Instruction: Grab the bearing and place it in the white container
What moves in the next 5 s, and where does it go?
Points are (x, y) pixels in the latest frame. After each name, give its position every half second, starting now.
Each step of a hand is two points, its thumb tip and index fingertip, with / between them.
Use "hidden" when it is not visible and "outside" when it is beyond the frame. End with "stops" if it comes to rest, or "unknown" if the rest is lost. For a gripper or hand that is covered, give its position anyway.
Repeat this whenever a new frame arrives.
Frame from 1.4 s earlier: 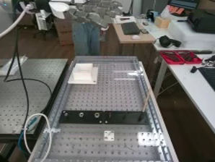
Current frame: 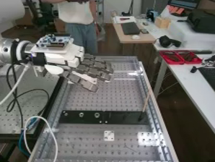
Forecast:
five-fingered robot hand: (97, 69)/(111, 66) (95, 84)/(106, 85) (96, 99)/(107, 102) (96, 107)/(105, 110) (94, 110)/(102, 113) (94, 113)/(100, 114) (94, 114)/(100, 115) stops
human hand, black glove on the left: (82, 3)/(88, 1) (84, 10)/(91, 7) (87, 15)/(94, 13) (86, 18)/(93, 17) (85, 19)/(91, 19) (86, 21)/(91, 21) (86, 22)/(91, 21) (86, 22)/(91, 22) stops
human hand, bare on the right: (97, 32)/(98, 35) (102, 32)/(103, 36) (109, 32)/(110, 35) (112, 32)/(113, 36) stops

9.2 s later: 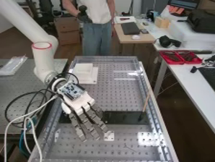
five-fingered robot hand: (95, 115)/(101, 116) (95, 113)/(102, 114) (96, 113)/(102, 115) (95, 114)/(102, 115) (95, 114)/(101, 115) (95, 115)/(101, 116) (94, 115)/(100, 116) (95, 115)/(100, 116) (96, 113)/(101, 114) (95, 103)/(100, 103) (93, 88)/(99, 87)
human hand, black glove on the left: (87, 23)/(91, 23) (87, 22)/(92, 22) (86, 22)/(92, 22) (87, 23)/(92, 23) (87, 23)/(91, 23) (87, 23)/(91, 23) (87, 24)/(91, 24) (88, 24)/(92, 24) (88, 22)/(92, 22) (87, 18)/(91, 17) (84, 13)/(89, 11)
human hand, bare on the right: (112, 33)/(113, 37) (112, 33)/(113, 37) (112, 33)/(113, 37) (112, 33)/(113, 37) (113, 33)/(113, 37) (113, 34)/(113, 37) (113, 34)/(114, 37) (113, 34)/(114, 37) (113, 34)/(114, 37) (109, 33)/(110, 37) (103, 33)/(104, 36)

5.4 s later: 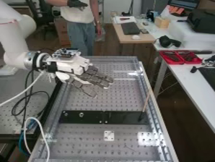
five-fingered robot hand: (92, 77)/(97, 75) (89, 71)/(94, 69) (85, 65)/(90, 64) (83, 61)/(88, 60) (83, 62)/(88, 60) (82, 62)/(90, 59) (81, 53)/(92, 51) (82, 39)/(92, 36) (82, 27)/(95, 21) (87, 26)/(103, 20) (91, 27)/(106, 21)
human hand, black glove on the left: (82, 8)/(87, 6) (81, 8)/(85, 6) (79, 9)/(83, 6) (77, 9)/(82, 6) (77, 9)/(82, 6) (76, 10)/(82, 7) outside outside outside outside outside
human hand, bare on the right: (98, 32)/(99, 36) (97, 32)/(98, 35) (95, 31)/(97, 34) (94, 30)/(96, 33) (94, 30)/(95, 33) (94, 30)/(95, 33) (106, 29)/(110, 31) (122, 27)/(129, 28) (123, 29)/(129, 29) (121, 26)/(125, 27) outside

